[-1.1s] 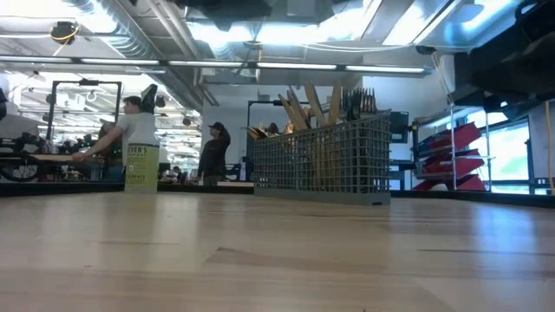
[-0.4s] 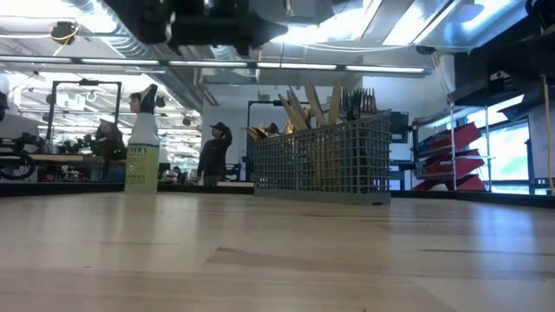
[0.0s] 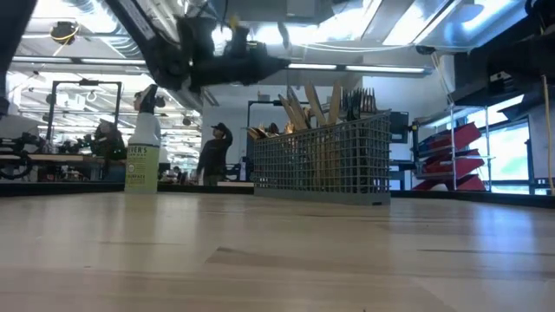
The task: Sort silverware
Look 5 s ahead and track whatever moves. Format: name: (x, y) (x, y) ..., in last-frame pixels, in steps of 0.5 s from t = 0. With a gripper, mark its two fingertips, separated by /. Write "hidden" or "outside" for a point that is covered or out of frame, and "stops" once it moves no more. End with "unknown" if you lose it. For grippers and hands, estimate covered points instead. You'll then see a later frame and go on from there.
gold table knife: (290, 69) (305, 97) (315, 130) (317, 137) stops
robot's left gripper: (290, 63)/(290, 63) (303, 91)/(303, 91) (299, 108)/(302, 106) (299, 80)/(303, 74) (288, 23)/(283, 9) (229, 27)/(220, 13) (190, 52)/(175, 39) (180, 89)/(166, 78) (157, 103)/(146, 97) (147, 93)/(137, 87) (147, 90)/(138, 84)
robot's right gripper: (495, 53)/(495, 53) (495, 53)/(495, 53) (499, 51)/(499, 51) (501, 50)/(501, 50) (512, 46)/(512, 46) stops

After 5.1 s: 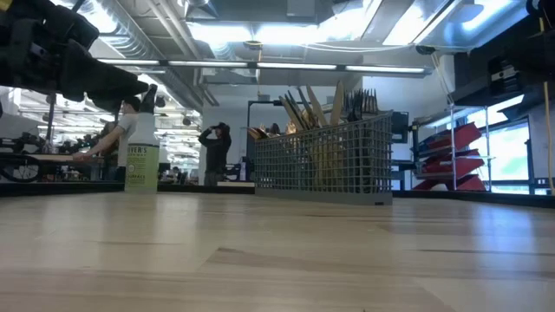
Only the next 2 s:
robot's right gripper: (510, 48)/(509, 48) (490, 56)/(489, 56) stops

